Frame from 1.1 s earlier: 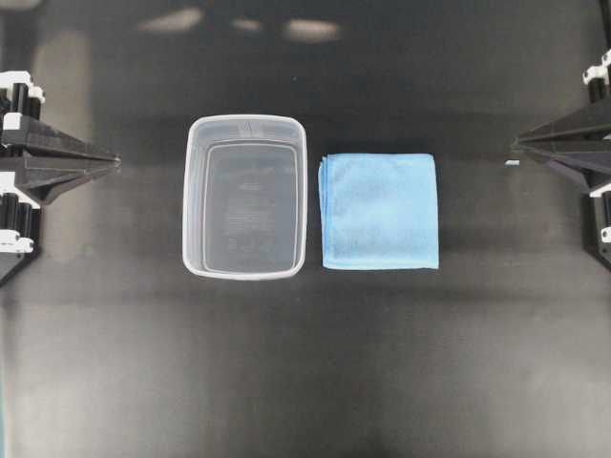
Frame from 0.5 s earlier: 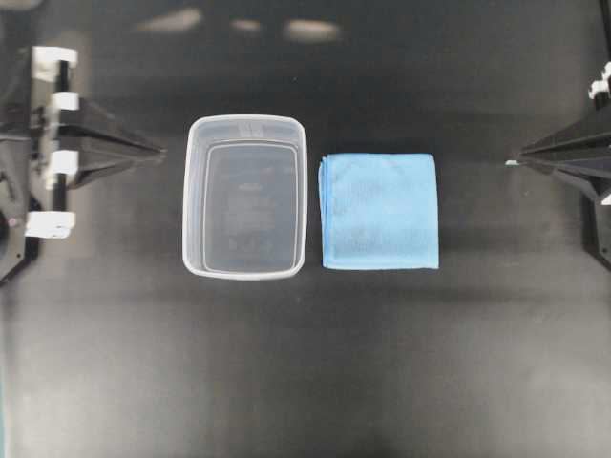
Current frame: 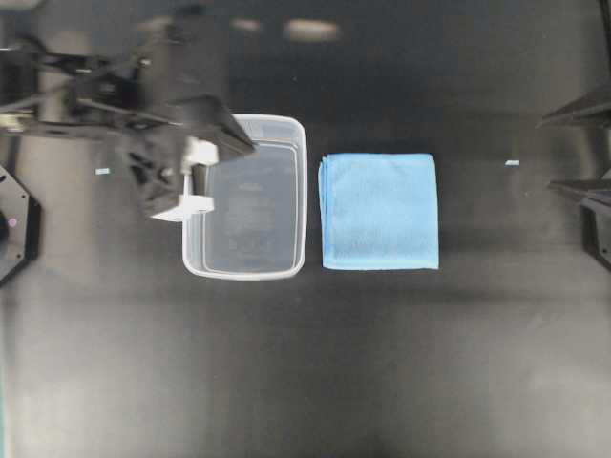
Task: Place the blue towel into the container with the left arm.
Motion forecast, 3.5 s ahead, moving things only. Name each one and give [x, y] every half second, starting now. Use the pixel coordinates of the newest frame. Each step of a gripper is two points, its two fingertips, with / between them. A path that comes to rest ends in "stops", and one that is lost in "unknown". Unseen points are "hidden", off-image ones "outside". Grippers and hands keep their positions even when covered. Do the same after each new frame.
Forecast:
blue towel: [379, 211] [379, 211] [379, 211] [379, 208] [377, 192] [354, 179] [255, 177] [248, 177]
robot's left gripper: [250, 137]/[251, 147] [339, 118]/[345, 188] [389, 161]/[389, 222] [384, 177]/[383, 233] [384, 199]/[384, 207] [352, 153]/[352, 165] [242, 162]/[241, 173] [237, 165]/[236, 175]
robot's right gripper: [558, 194]/[545, 114] [570, 190]/[557, 109] [609, 180]/[593, 96] [609, 180]/[594, 95] [608, 180]/[593, 96] [609, 179]/[594, 95] outside/[597, 92] outside/[599, 91]

